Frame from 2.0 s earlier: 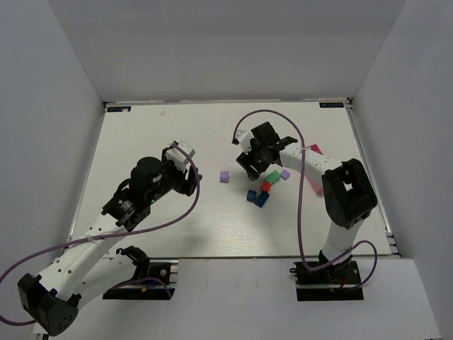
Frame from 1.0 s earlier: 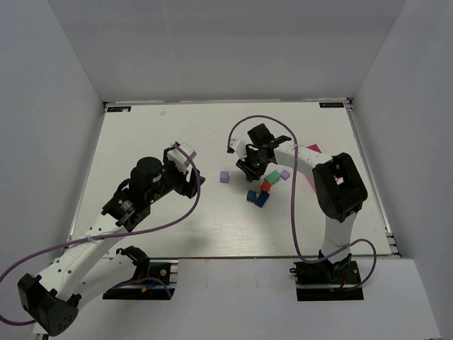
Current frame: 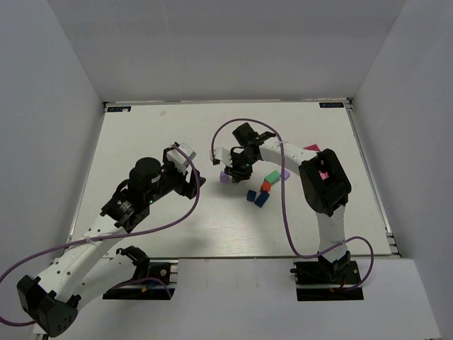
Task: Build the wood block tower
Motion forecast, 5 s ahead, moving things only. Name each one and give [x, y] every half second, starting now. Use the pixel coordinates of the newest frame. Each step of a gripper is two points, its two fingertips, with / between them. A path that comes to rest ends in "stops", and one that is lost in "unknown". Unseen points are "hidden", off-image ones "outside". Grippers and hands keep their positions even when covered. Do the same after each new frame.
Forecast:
robot's right gripper: [236, 180]/[236, 173] [235, 177]/[234, 171] [235, 177]/[234, 171] [235, 178]/[235, 172] [236, 183]/[234, 170] [243, 182]/[242, 162] [264, 178]/[263, 163] [270, 184]/[265, 171] [271, 188]/[264, 177] [269, 190]/[262, 181] [266, 189]/[261, 182]

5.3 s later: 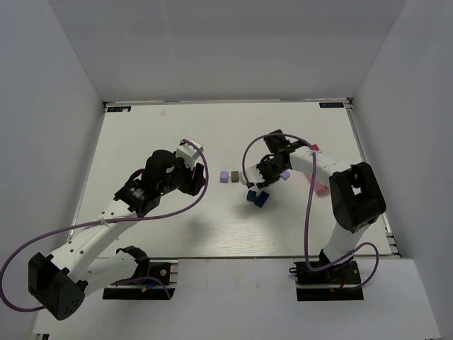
robot's right gripper: [261, 182]/[257, 175] [247, 178]/[245, 171] [245, 178]/[244, 171] [245, 177]/[244, 169] [244, 177]/[243, 170] [244, 177]/[243, 170] [244, 177]/[243, 170] [244, 177]/[243, 170] [244, 178]/[243, 171] [245, 179]/[244, 171] [247, 187]/[244, 167]

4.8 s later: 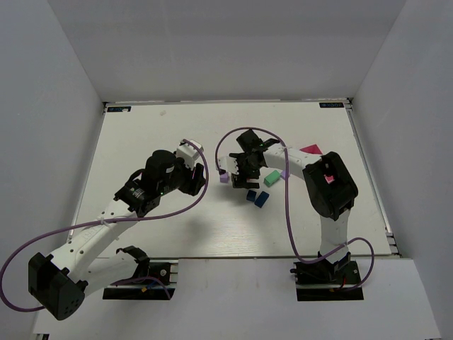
robot's left gripper: [194, 173]/[206, 180] [194, 172]/[206, 180] [202, 174]/[206, 176] [228, 186]/[239, 193] [242, 192]/[256, 200] [245, 188]/[259, 195] [244, 188]/[257, 193] [246, 191]/[254, 194] [244, 185]/[251, 190] [233, 167]/[238, 174] [238, 155]/[240, 163]
robot's right gripper: [247, 187]/[244, 168] [247, 182]/[245, 162] [259, 161]/[268, 142] [276, 144]/[277, 143] [290, 139]/[294, 138] [292, 140]/[295, 138] [292, 139]/[296, 138] [292, 141]/[295, 139] [291, 141]/[294, 140] [285, 148]/[286, 147] [282, 150]/[283, 149]

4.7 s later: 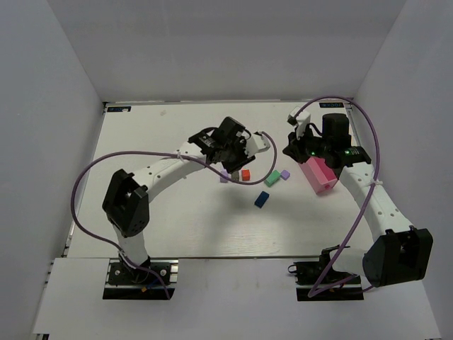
robot's left gripper: [236, 161]/[239, 168] [236, 162]/[237, 169] [233, 167]/[233, 174] [234, 164]/[234, 172] [233, 166]/[233, 173] stops

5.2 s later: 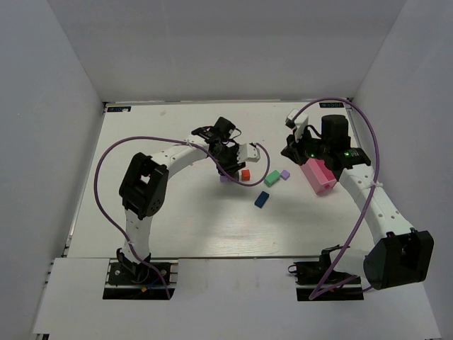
robot's left gripper: [233, 168]/[234, 176] [233, 169]/[234, 177] [233, 169]/[234, 177] [233, 169]/[234, 177] [232, 163]/[234, 182] [230, 162]/[232, 182] [218, 152]/[221, 156] [188, 167]/[208, 181] [180, 162]/[202, 175] stops
robot's right gripper: [282, 152]/[283, 151] [282, 152]/[283, 151] [282, 152]/[282, 151] [282, 152]/[282, 151] [282, 152]/[282, 151] [280, 154]/[283, 150] [274, 178]/[276, 167] [267, 198]/[263, 190] [262, 203]/[255, 193] [261, 201]/[256, 195] [250, 177]/[248, 170]

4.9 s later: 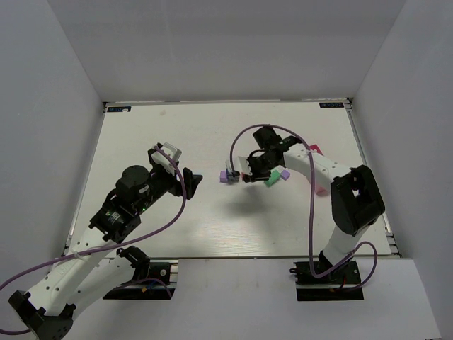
robot's right gripper: [251, 181]/[249, 174] [244, 174]/[243, 167] [244, 173]/[244, 166] [244, 173]/[244, 166] [244, 174]/[244, 167] [243, 174]/[243, 167] [242, 175]/[242, 168] [242, 176]/[242, 169] [242, 177]/[242, 168] [243, 182]/[242, 163] [258, 170]/[261, 149]

